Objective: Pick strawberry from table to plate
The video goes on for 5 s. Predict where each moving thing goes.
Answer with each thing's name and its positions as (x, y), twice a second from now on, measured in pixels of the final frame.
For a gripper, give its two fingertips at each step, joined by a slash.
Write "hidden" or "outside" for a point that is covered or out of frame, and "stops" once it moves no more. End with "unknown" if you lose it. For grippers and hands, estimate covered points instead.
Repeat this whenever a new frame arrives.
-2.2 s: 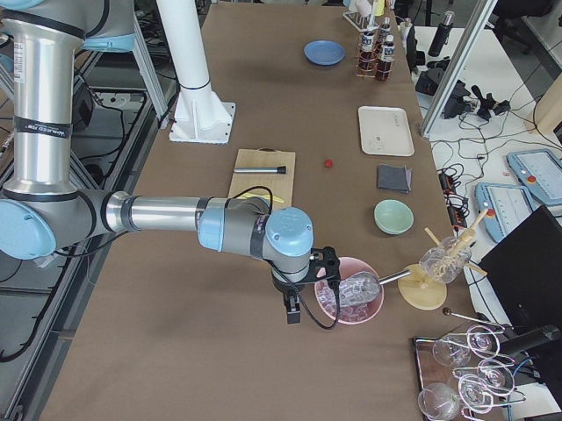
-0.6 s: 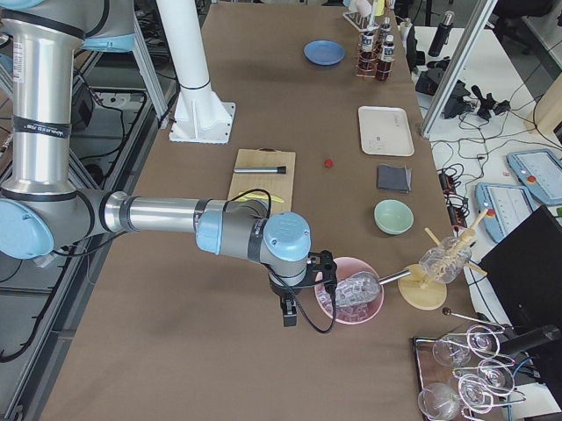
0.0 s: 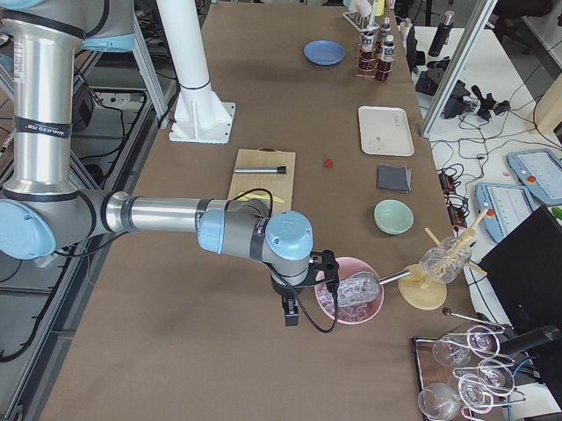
robot's left gripper: outside/(300, 5) outside/(300, 6) outside/(299, 6) outside/(296, 5) outside/(297, 6) (306, 7)/(304, 14) (317, 22)/(315, 30) (320, 33)/(318, 41) (320, 38)/(319, 45) stops

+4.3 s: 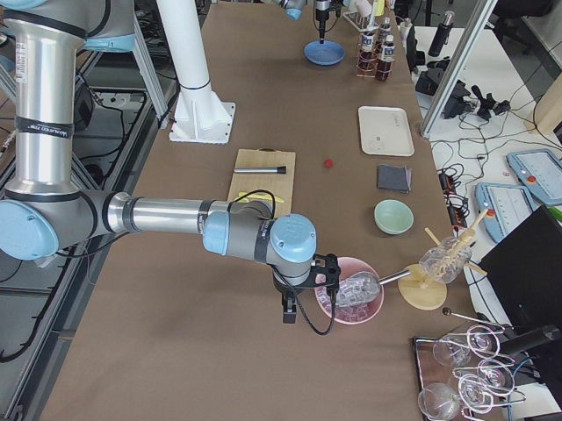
blue plate: (324, 53) (324, 53) (324, 53) (324, 54) (324, 54) (321, 51) (313, 75) (305, 102) (301, 111) (299, 116) (299, 118)
robot's left gripper: (320, 39)/(320, 46) (321, 41)/(320, 46) (320, 42)/(320, 47) (322, 45)/(322, 46) (322, 45)/(322, 45) (322, 39)/(322, 39) (310, 64)/(310, 64) (302, 94)/(302, 94) (300, 102)/(300, 102) stops
robot's right gripper: (289, 280)/(289, 314) (290, 279)/(290, 312) (291, 275)/(291, 309) (294, 273)/(294, 306) (295, 271)/(295, 304) (305, 252)/(309, 283) (314, 209)/(316, 236) (316, 176)/(316, 199) (313, 159)/(312, 178) (321, 154)/(320, 172) (327, 153)/(327, 169)

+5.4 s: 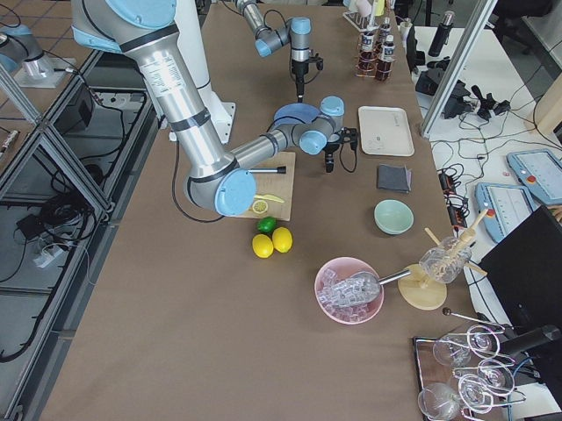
robot's left gripper: (297, 99)/(298, 104) (300, 96)/(301, 101) (312, 71)/(314, 76) (326, 45)/(325, 52) (328, 35)/(325, 42) (327, 33)/(324, 41) (327, 33)/(324, 40) (331, 21)/(329, 29) (333, 1)/(331, 10) outside outside
robot's right gripper: (328, 157)/(328, 172) (328, 161)/(328, 166) (331, 141)/(330, 147) (314, 117)/(313, 123) (299, 115)/(299, 120) (299, 118)/(298, 123) (303, 112)/(300, 125) (323, 120)/(321, 137) (333, 181)/(338, 203) (326, 255)/(333, 285) (318, 276)/(325, 308)

